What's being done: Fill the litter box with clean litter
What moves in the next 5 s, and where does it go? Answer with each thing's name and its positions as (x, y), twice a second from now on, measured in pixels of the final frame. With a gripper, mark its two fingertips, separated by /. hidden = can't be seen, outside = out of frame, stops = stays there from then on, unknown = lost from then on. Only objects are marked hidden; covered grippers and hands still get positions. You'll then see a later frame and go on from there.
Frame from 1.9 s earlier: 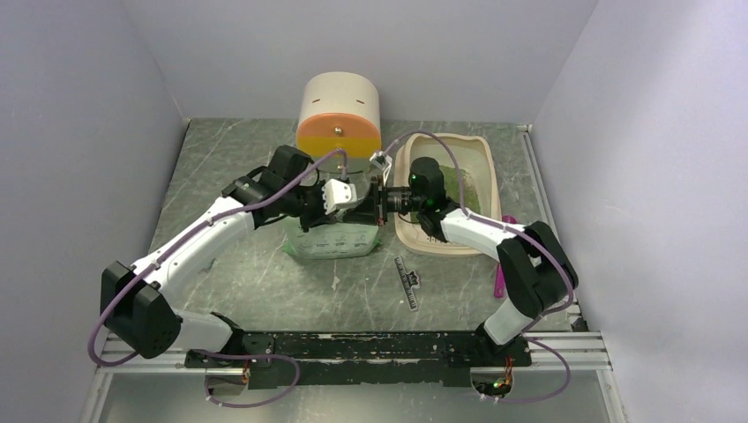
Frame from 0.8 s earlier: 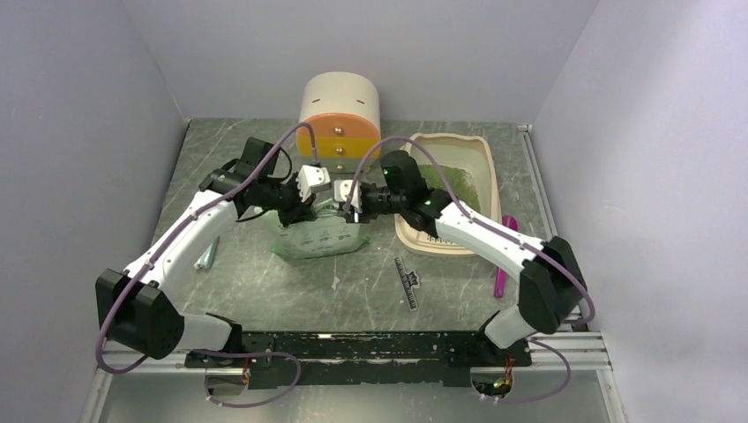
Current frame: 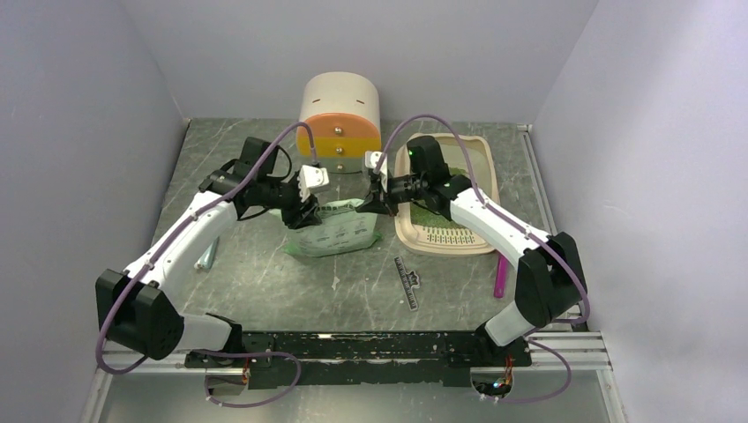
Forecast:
green litter bag: (333, 229) (333, 223) (333, 219) (333, 219) (333, 218) (333, 217) (333, 215) stops
long black-and-white bag clip: (407, 283) (407, 283) (407, 283) (407, 283) (405, 283) (401, 283) (390, 264) hidden hidden (382, 251) (386, 251)
robot's left gripper: (318, 206)/(322, 222) (319, 209)/(319, 210) (315, 206)/(316, 207) (316, 206)/(316, 207) (316, 206)/(317, 206) (316, 206)/(317, 207) (318, 203)/(319, 204) stops
robot's right gripper: (356, 208)/(356, 207) (365, 197)/(370, 185) (396, 238)/(411, 234) (411, 278)/(426, 283) (407, 270)/(416, 271) (406, 279)/(408, 279) (394, 260)/(394, 260) (388, 245)/(389, 245) (367, 248)/(377, 244) (362, 244)/(385, 239) (375, 246)/(382, 245)

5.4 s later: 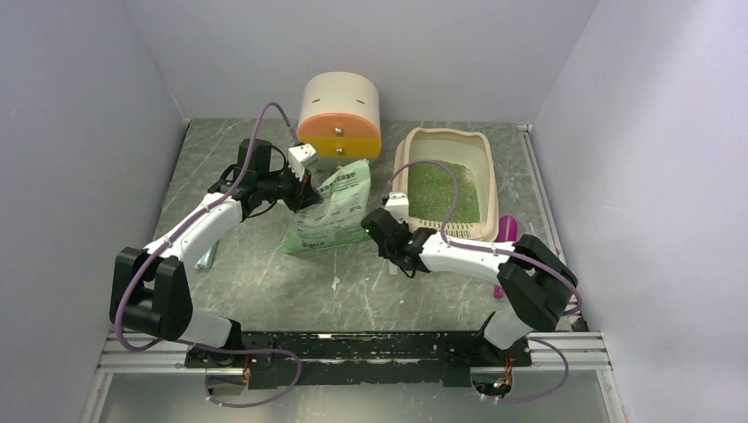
green litter bag: (331, 210) (331, 210) (331, 210) (333, 218) (336, 227) (337, 237) (339, 246) (338, 245) (338, 241) (337, 236) (337, 231)
long black-and-white bag clip: (390, 250) (390, 254) (390, 259) (379, 265) (367, 272) (360, 275) (355, 278) (348, 277) (341, 275) stops
robot's left gripper: (323, 200)/(324, 201) (323, 200)/(324, 201) (323, 200)/(324, 201) (326, 204)/(327, 205) (333, 229)/(334, 230) (338, 240)/(338, 240) (339, 255)/(339, 255) (335, 244)/(335, 245) (334, 242)/(334, 243) (334, 236)/(335, 237) (331, 225)/(332, 226)
robot's right gripper: (385, 243)/(391, 243) (383, 244)/(392, 243) (393, 248)/(393, 248) (379, 272)/(379, 272) (369, 263)/(370, 263) (368, 268)/(380, 268) (369, 275)/(380, 278) (354, 267)/(363, 272) (359, 267)/(359, 267) (350, 267)/(356, 271) (341, 269)/(347, 275)

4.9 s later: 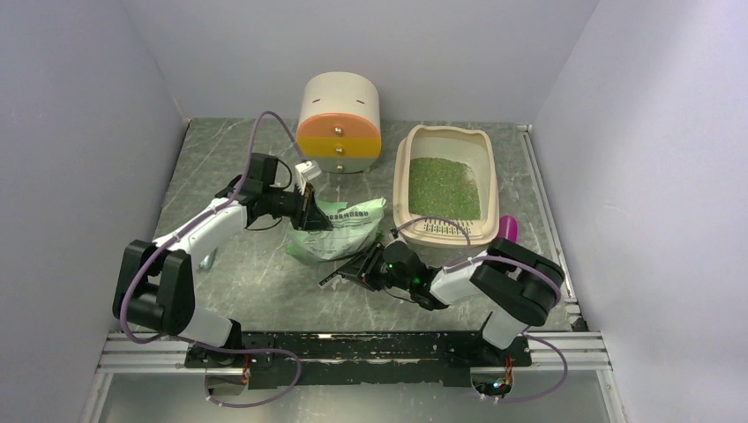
green litter bag: (337, 231) (336, 228) (335, 226) (335, 225) (334, 224) (338, 231) (343, 238) (347, 243) (351, 248) (352, 250) (354, 253)
long black-and-white bag clip: (341, 270) (341, 270) (339, 268) (352, 270) (370, 274) (374, 276) (376, 277) (377, 281) (378, 284) (383, 290) (390, 297)
robot's left gripper: (331, 226)/(332, 226) (330, 220)/(330, 221) (329, 219)/(330, 220) (329, 218)/(329, 219) (329, 218)/(329, 218) (338, 226)/(338, 227) (355, 244)/(355, 244) (359, 258)/(359, 258) (357, 257)/(358, 258) (352, 256)/(353, 257) (347, 258)/(349, 263)
robot's right gripper: (340, 269)/(346, 274) (347, 268)/(356, 275) (345, 269)/(349, 273) (350, 264)/(350, 264) (369, 267)/(369, 266) (368, 267)/(369, 267) (373, 273)/(377, 272) (376, 270)/(397, 269) (382, 271)/(396, 274) (380, 276)/(380, 276) (393, 282)/(393, 283)

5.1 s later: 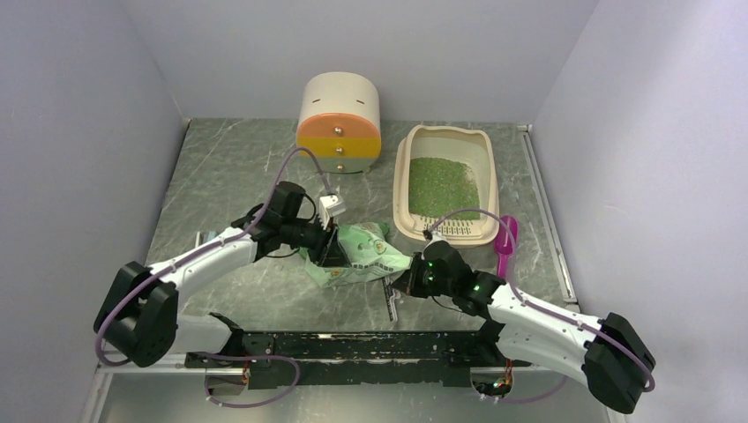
long black-and-white bag clip: (390, 298) (389, 298) (387, 295) (383, 269) (383, 254) (398, 269) (410, 280) (408, 280) (407, 280) (411, 281) (416, 283)
robot's left gripper: (347, 257)/(350, 263) (345, 247)/(352, 261) (345, 239)/(355, 250) (360, 232)/(375, 229) (371, 233)/(382, 229) (372, 227)/(378, 225) (375, 222)/(385, 221) (370, 216)/(381, 216) stops
robot's right gripper: (394, 285)/(394, 285) (396, 303)/(396, 303) (394, 286)/(394, 286) (382, 246)/(382, 246) (380, 234)/(381, 234) (391, 240)/(407, 238) (418, 254)/(444, 265) (408, 272)/(430, 279) (401, 267)/(417, 270) (410, 265)/(416, 265) (412, 268)/(429, 270)

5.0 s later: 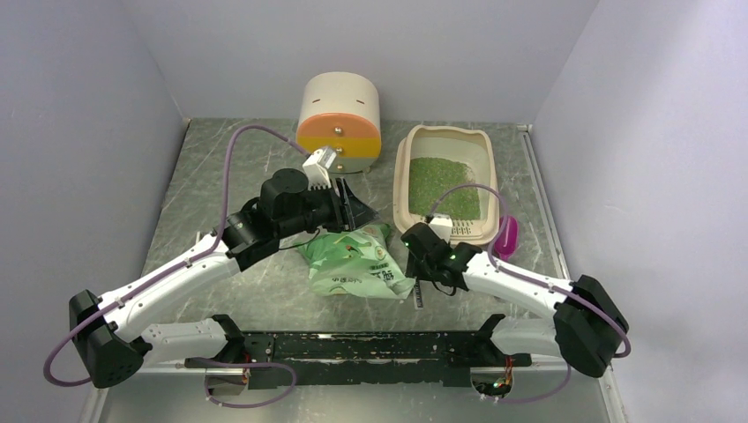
long black-and-white bag clip: (416, 283) (415, 283) (419, 285) (412, 261) (403, 234) (394, 226) (389, 220) (381, 217) (380, 217) (380, 217) (386, 215)
robot's left gripper: (367, 213)/(378, 214) (365, 215)/(377, 215) (364, 214)/(376, 215) (367, 213)/(384, 213) (385, 196)/(407, 195) (398, 199)/(409, 197) (394, 198)/(398, 198) (384, 197)/(389, 196) (381, 196)/(386, 195) (381, 196)/(385, 195) (370, 197)/(393, 193)
robot's right gripper: (411, 268)/(427, 270) (403, 275)/(416, 276) (421, 271)/(421, 271) (437, 243)/(438, 243) (414, 211)/(415, 211) (402, 208)/(402, 208) (391, 210)/(415, 209) (385, 214)/(409, 213) (374, 216)/(394, 214) (371, 211)/(386, 209) (380, 210)/(388, 209)

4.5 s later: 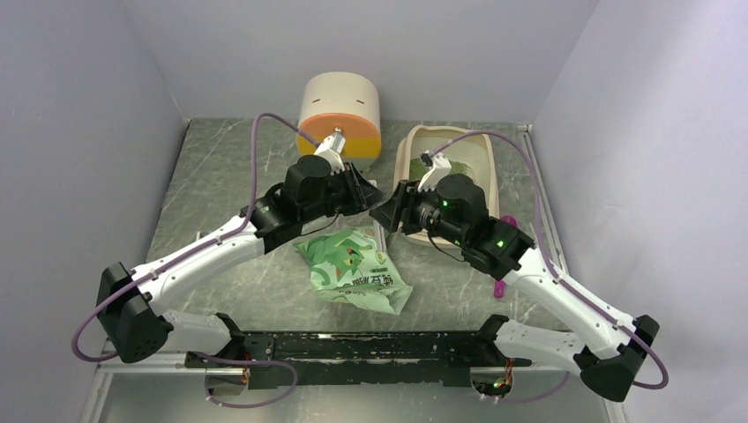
long black-and-white bag clip: (380, 217) (386, 215) (391, 212) (382, 217) (378, 222) (376, 218) (377, 212) (420, 197) (433, 203) stops
robot's left gripper: (381, 196)/(385, 195) (369, 196)/(393, 193) (344, 183)/(371, 192) (372, 189)/(391, 187) (373, 185)/(379, 184) (370, 186)/(375, 185) (360, 189)/(384, 184) (367, 222)/(375, 251) (377, 336)/(372, 376) (352, 282)/(361, 317) (339, 263)/(349, 293)
robot's right gripper: (372, 211)/(386, 208) (381, 210)/(388, 209) (391, 204)/(398, 203) (377, 206)/(383, 204) (373, 208)/(390, 203) (371, 207)/(388, 203) (381, 204)/(383, 203) (426, 195)/(428, 195) (439, 202)/(440, 202) stops

